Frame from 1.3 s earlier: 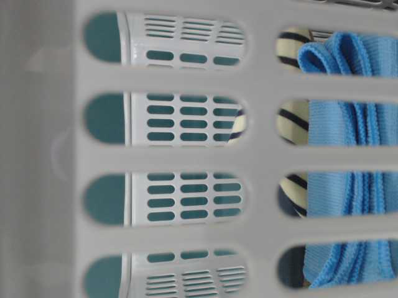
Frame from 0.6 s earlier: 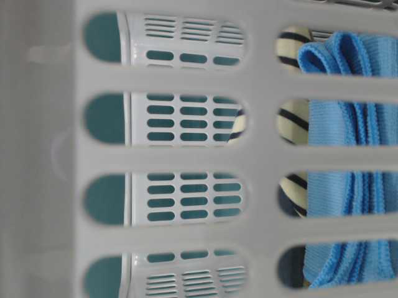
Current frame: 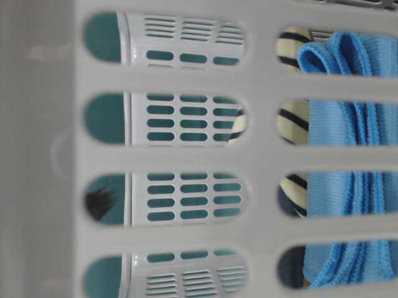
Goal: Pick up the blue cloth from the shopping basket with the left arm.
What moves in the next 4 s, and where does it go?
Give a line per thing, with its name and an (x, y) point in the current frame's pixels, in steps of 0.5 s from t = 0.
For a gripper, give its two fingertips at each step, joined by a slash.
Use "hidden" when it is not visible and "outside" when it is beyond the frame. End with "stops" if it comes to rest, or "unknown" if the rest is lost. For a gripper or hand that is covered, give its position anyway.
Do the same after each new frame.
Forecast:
blue folded cloth: (353, 160) (352, 160) (350, 160) (317, 168) hidden hidden hidden hidden hidden
black robot gripper: (116, 196)/(103, 239) (215, 187)/(200, 236) (315, 178)/(297, 233) (341, 171)/(329, 206) outside outside outside outside outside

